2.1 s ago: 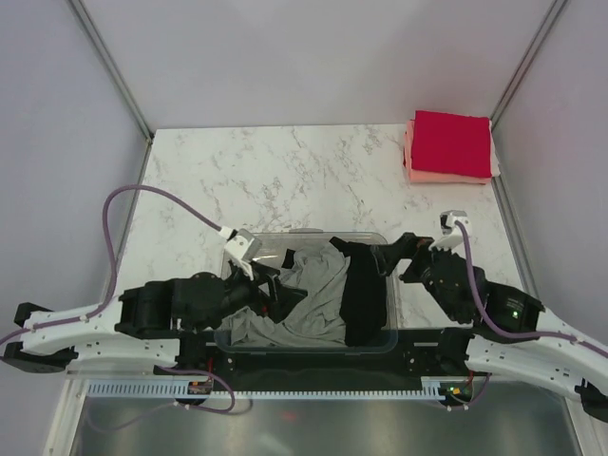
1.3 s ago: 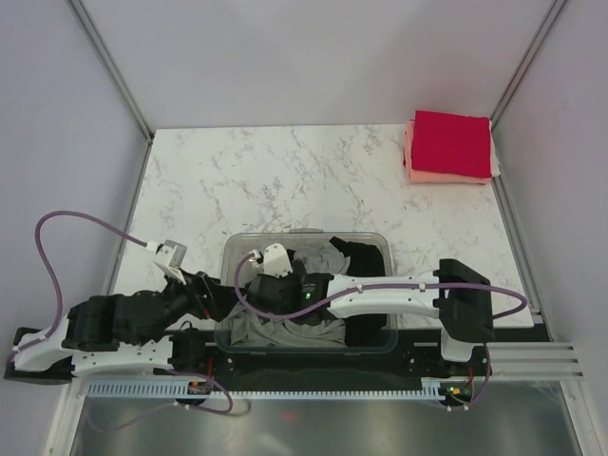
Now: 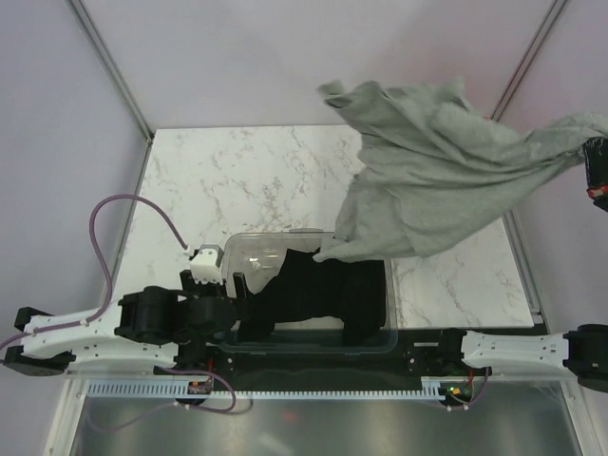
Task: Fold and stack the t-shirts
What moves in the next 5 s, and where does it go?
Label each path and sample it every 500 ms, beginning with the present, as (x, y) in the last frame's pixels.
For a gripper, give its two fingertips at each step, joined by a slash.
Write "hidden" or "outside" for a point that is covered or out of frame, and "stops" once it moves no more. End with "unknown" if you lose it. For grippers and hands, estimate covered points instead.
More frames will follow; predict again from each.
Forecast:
grey t-shirt: (439, 167) (481, 245) (408, 237) (405, 237) (391, 245) (382, 254) (378, 256) stops
black t-shirt: (321, 290) (321, 290) (317, 284) (279, 237) (223, 195) (184, 165) (178, 152) (182, 150) (179, 156) (170, 160) (170, 160)
clear plastic bin: (307, 293) (307, 293) (302, 287) (263, 239) (216, 200) (186, 172) (183, 157) (191, 155) (183, 161) (166, 167) (166, 167)
robot's left gripper: (219, 294)/(252, 296) (224, 269)/(258, 268) (214, 265)/(245, 259) (202, 253)/(205, 251) (153, 252)/(154, 249) (146, 215)/(146, 212) (159, 219)/(161, 189) (207, 185)/(231, 165) (140, 215)/(159, 189) (201, 184)/(226, 165) (297, 201)/(322, 196)
robot's right gripper: (578, 132)/(578, 132) (549, 151)/(549, 151) (425, 171)/(425, 171) (447, 184)/(447, 184) (428, 206)/(428, 206) (400, 259)/(400, 259) (381, 278)/(415, 283) (387, 263)/(421, 272) (390, 268)/(425, 276) (389, 270)/(423, 278) (381, 280)/(416, 286)

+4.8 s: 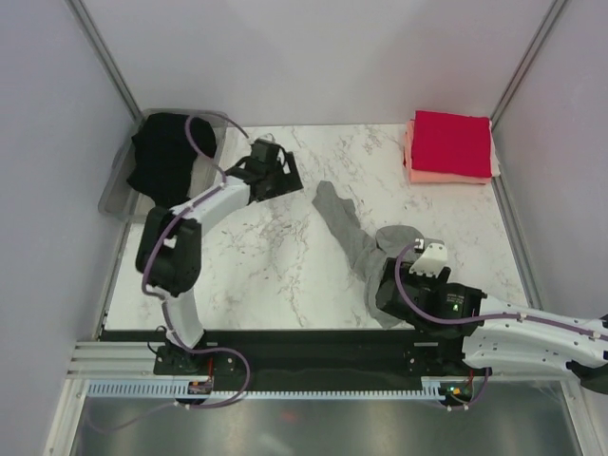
grey t-shirt: (378, 256) (378, 256) (327, 208) (272, 209) (269, 208) (269, 205) (307, 239) (310, 269) (309, 277) stops
robot's left gripper: (275, 194)/(301, 186) (324, 200)/(324, 200) (265, 138)/(265, 138) (237, 252)/(237, 252) (230, 235)/(230, 235) (191, 178)/(191, 178) (169, 188)/(169, 188) (209, 250)/(209, 250) (210, 258)/(210, 258) stops
robot's right gripper: (382, 280)/(417, 286) (383, 278)/(417, 285) (386, 274)/(419, 282) (325, 285)/(357, 284) (307, 243)/(324, 246) (365, 198)/(365, 198) (423, 162)/(423, 162) (392, 250)/(421, 260) (370, 290)/(384, 294) stops

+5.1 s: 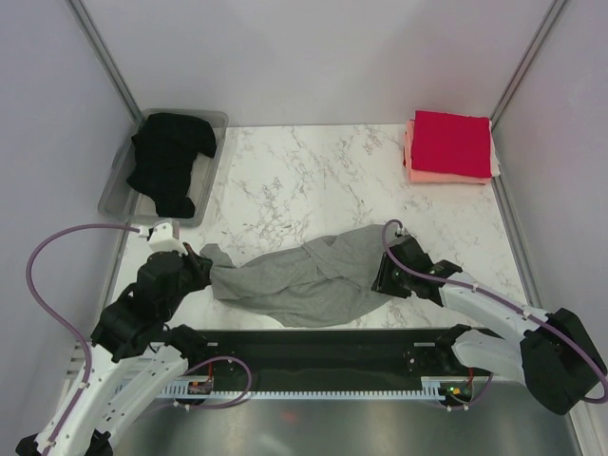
grey t-shirt: (309, 277) (309, 277) (309, 276) (316, 257) (305, 237) (288, 237) (269, 261) (307, 239) (320, 245) stops
robot's left gripper: (210, 260)/(210, 260) (210, 259)/(210, 259) (210, 258)/(210, 258) (179, 202)/(179, 202) (128, 189)/(128, 189) (9, 181)/(9, 181) (106, 143)/(106, 143) (231, 119)/(231, 119) (275, 167)/(305, 168) (245, 291)/(269, 287) (268, 335)/(294, 331)
robot's right gripper: (372, 288)/(383, 291) (373, 290)/(378, 291) (374, 272)/(374, 272) (447, 145)/(447, 145) (499, 139)/(499, 139) (590, 139)/(590, 139) (467, 168)/(467, 168) (478, 181)/(478, 181) (471, 209)/(471, 209) (452, 225)/(452, 225) (448, 226)/(448, 226)

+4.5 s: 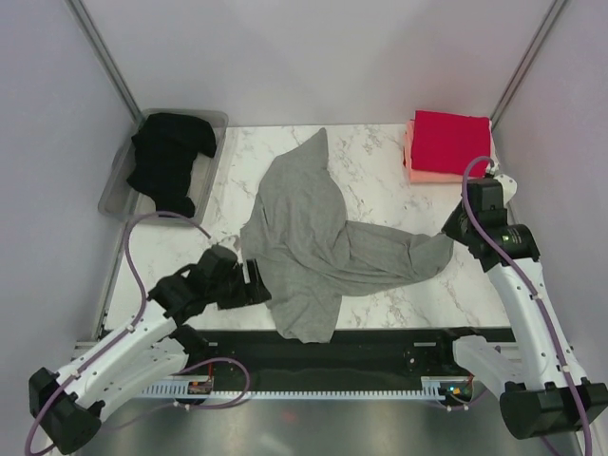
grey t-shirt: (318, 243) (318, 243) (318, 243) (315, 233) (305, 212) (299, 259) (340, 265) (338, 243) (333, 231) stops
robot's left gripper: (245, 299)/(270, 294) (269, 337)/(295, 333) (291, 332)/(298, 332) (281, 241)/(281, 241) (130, 146)/(130, 146) (89, 139)/(89, 139) (222, 70)/(222, 70) (279, 101)/(279, 101) (235, 144)/(262, 135) (211, 247)/(237, 233) (230, 315)/(254, 299)
robot's right gripper: (452, 226)/(452, 226) (448, 226)/(448, 226) (447, 229)/(447, 229) (459, 200)/(459, 200) (575, 162)/(575, 162) outside outside (452, 153)/(452, 153) (440, 139)/(473, 151) (442, 215)/(474, 233) (424, 256)/(451, 277)

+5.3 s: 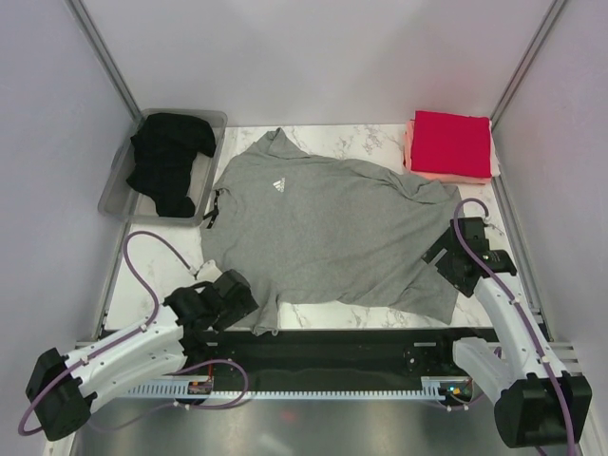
grey t-shirt: (333, 231) (334, 228) (333, 226) (329, 220) (328, 219) (328, 219) (330, 211) (328, 227) (323, 215) (328, 192) (288, 235)
robot's left gripper: (233, 320)/(255, 305) (260, 268)/(260, 268) (247, 263)/(247, 263) (245, 263)/(245, 263) (247, 266)/(247, 266) (247, 268)/(247, 268) (234, 240)/(234, 240) (214, 245)/(214, 245) (193, 207)/(193, 207) (180, 141)/(180, 141) outside
robot's right gripper: (428, 261)/(455, 284) (430, 274)/(452, 299) (415, 266)/(438, 286) (434, 218)/(460, 237) (438, 259)/(458, 276) (446, 248)/(449, 251) (449, 251)/(449, 251) (454, 275)/(454, 275) (466, 267)/(466, 267) (515, 166)/(515, 166) outside

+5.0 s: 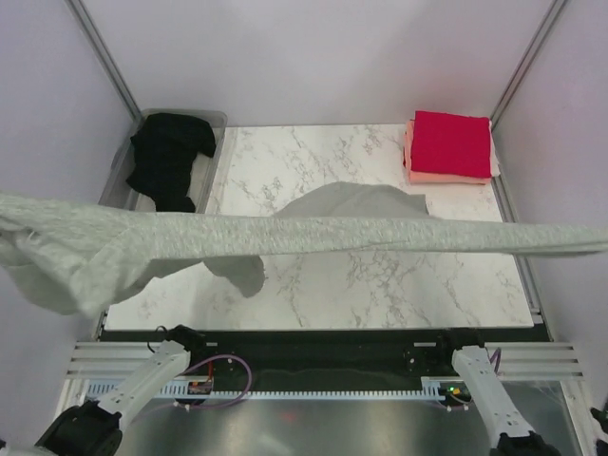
grey t-shirt: (285, 237) (319, 267) (317, 169) (317, 168) (327, 216) (328, 236) (328, 239) (328, 239) (328, 239) (328, 239) (331, 234)
robot's left gripper: outside (89, 146)/(89, 146) outside (166, 93)/(166, 93) (197, 255)/(197, 255) (202, 255)/(202, 255) (225, 223)/(225, 223) (198, 224)/(227, 210) (204, 287)/(221, 264) (204, 295)/(213, 279) (198, 261)/(198, 261)
robot's right gripper: outside (583, 166)/(583, 166) (473, 39)/(473, 39) (535, 143)/(535, 143) (489, 252)/(489, 252) (483, 263)/(483, 263) (462, 261)/(462, 261) (455, 235)/(478, 261) (431, 281)/(447, 302) (439, 287)/(441, 289) (453, 289)/(453, 289)

